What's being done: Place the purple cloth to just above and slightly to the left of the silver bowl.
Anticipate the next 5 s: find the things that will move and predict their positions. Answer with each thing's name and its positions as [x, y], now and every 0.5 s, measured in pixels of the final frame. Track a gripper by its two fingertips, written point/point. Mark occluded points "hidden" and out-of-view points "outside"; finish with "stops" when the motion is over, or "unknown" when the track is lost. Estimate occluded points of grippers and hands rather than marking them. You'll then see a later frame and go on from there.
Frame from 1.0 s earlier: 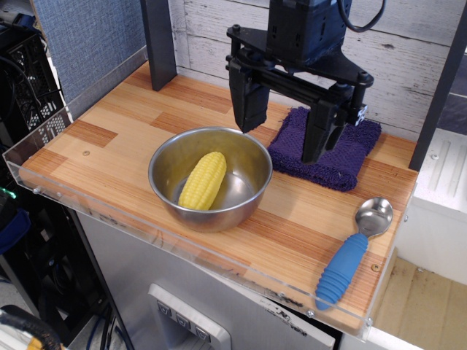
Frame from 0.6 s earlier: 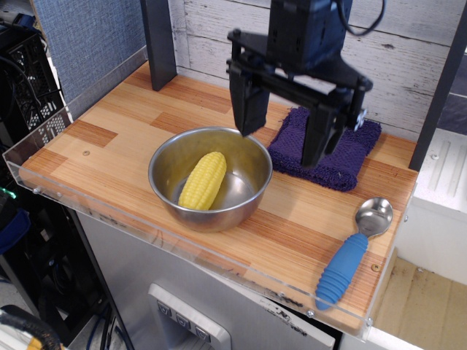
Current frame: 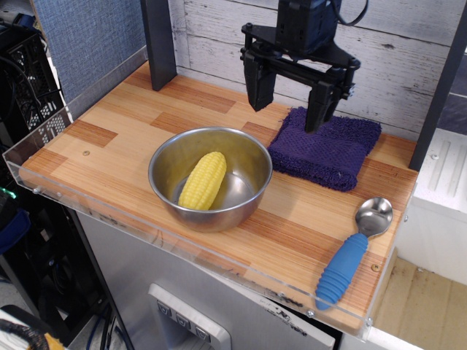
purple cloth: [325, 148] [325, 148] [325, 148] [325, 148] [327, 148] [332, 147] [329, 150] [313, 154] [263, 146] [213, 131] [168, 117]
silver bowl: [210, 179] [210, 179] [210, 179] [210, 179] [210, 179] [210, 179] [210, 179] [207, 179] [193, 184] [177, 178] [166, 174]
yellow corn cob: [203, 183] [203, 183] [203, 183] [203, 183] [203, 183] [203, 183] [203, 183] [200, 185] [187, 192] [172, 191] [165, 189]
black robot gripper: [259, 110]/[311, 132] [269, 118]/[320, 136] [274, 129]/[325, 141] [287, 131]/[337, 145] [297, 141]/[344, 157] [305, 145]/[349, 161] [300, 148]/[344, 165] [281, 153]/[323, 171] [233, 146]/[272, 163] [185, 131]/[225, 146] [142, 117]/[180, 129]

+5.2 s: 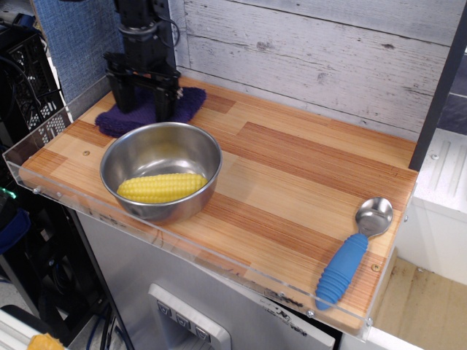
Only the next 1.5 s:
black robot gripper: [125, 111]/[163, 122] [137, 87]/[175, 98] [148, 63]/[188, 73] [159, 38]/[200, 48]

